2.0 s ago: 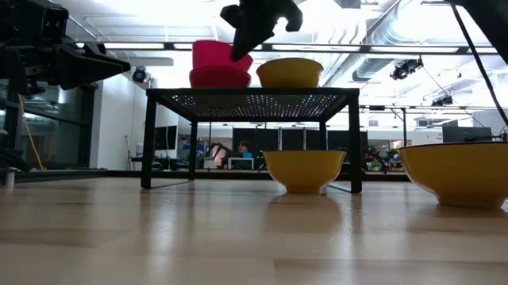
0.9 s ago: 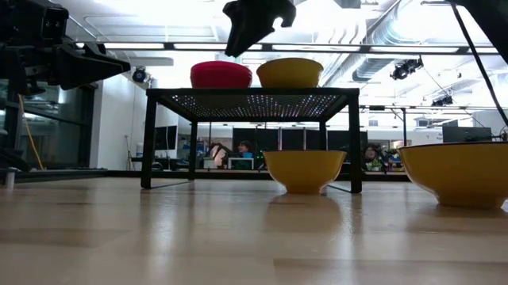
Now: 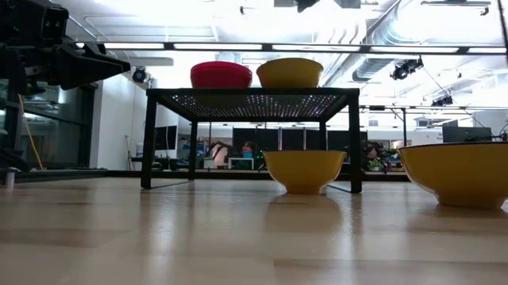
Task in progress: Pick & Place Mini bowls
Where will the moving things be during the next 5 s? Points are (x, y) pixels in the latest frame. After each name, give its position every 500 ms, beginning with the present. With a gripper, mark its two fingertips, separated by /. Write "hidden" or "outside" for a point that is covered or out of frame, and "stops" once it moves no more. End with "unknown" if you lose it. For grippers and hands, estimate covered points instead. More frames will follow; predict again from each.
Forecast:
yellow bowl with patterned interior: (467, 173) (467, 173) (467, 173) (467, 173) (467, 173) (467, 173) (470, 173) (478, 173) (485, 172) (494, 164) (481, 123)
robot's right gripper: (310, 8)/(302, 13) (383, 47)/(375, 52) (452, 93)/(443, 99) (487, 115)/(487, 119) (498, 119)/(505, 121) (504, 138)/outside outside outside outside outside outside

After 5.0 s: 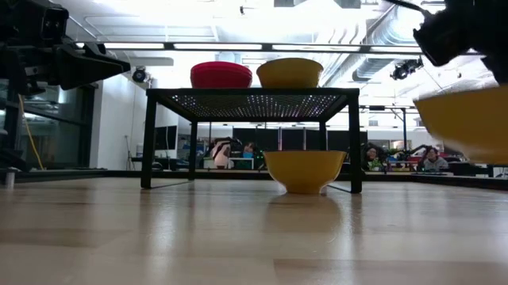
yellow bowl with patterned interior: (481, 123) (444, 21) (377, 5) (332, 2) (297, 27) (289, 40) (288, 48) (288, 55) (292, 59) (290, 65) (290, 67)
robot's right gripper: outside (463, 26)/(463, 26) outside (343, 3)/(343, 3) (313, 32)/(313, 32) (318, 44)/(318, 44) (310, 56)/(310, 56) (314, 58)/(314, 58) (318, 61)/(318, 61) (315, 66)/(316, 66) (315, 67)/(318, 69)

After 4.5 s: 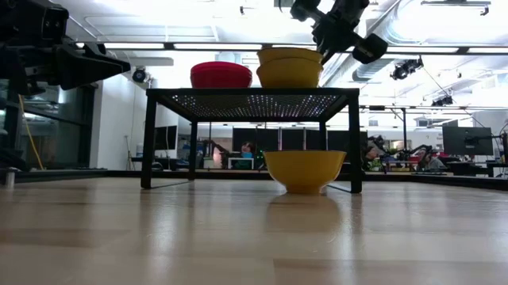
robot's right gripper: (315, 66)/(316, 66) (315, 67)/(318, 69) (314, 64)/(320, 68) (342, 47)/(348, 52) (395, 16)/(392, 22) (462, 14)/(439, 30) (393, 103)/(370, 105) (334, 152)/(325, 147) (327, 152)/(320, 146) (339, 148)/(329, 140) (360, 147)/(346, 138)

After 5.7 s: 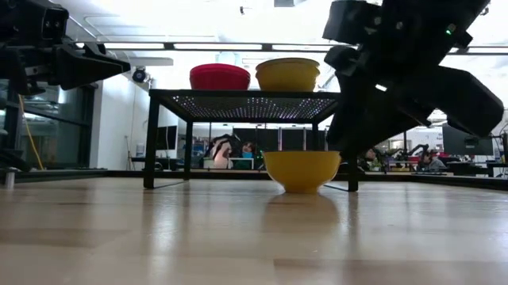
yellow bowl: (302, 171) (302, 171) (302, 171) (305, 170) (308, 170) (311, 161) (316, 119) (321, 77) (314, 40) (300, 7) (288, 16)
robot's right gripper: (343, 155)/(331, 143) (327, 155)/(320, 144) (319, 159)/(315, 149) (314, 167)/(310, 156) (316, 170)/(313, 162) (313, 167)/(312, 167) (316, 143)/(315, 143) (344, 78)/(343, 78) outside outside outside

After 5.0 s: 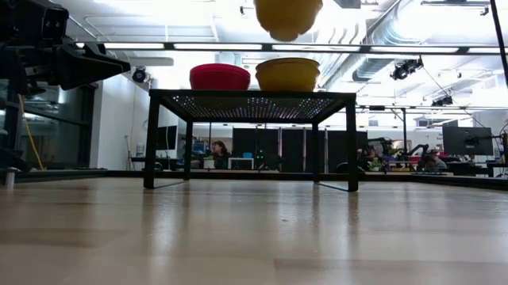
yellow bowl: (288, 16) (287, 42) (287, 49) (287, 55) (287, 62) stops
robot's right gripper: outside (283, 31)/(283, 31) (280, 51)/(280, 51) (282, 57)/(282, 57) (281, 52)/(281, 52) (281, 27)/(284, 31) (312, 2)/(313, 3) (344, 21)/(344, 21) (397, 38)/(396, 38) (407, 45)/(407, 45) (417, 53)/(417, 53)

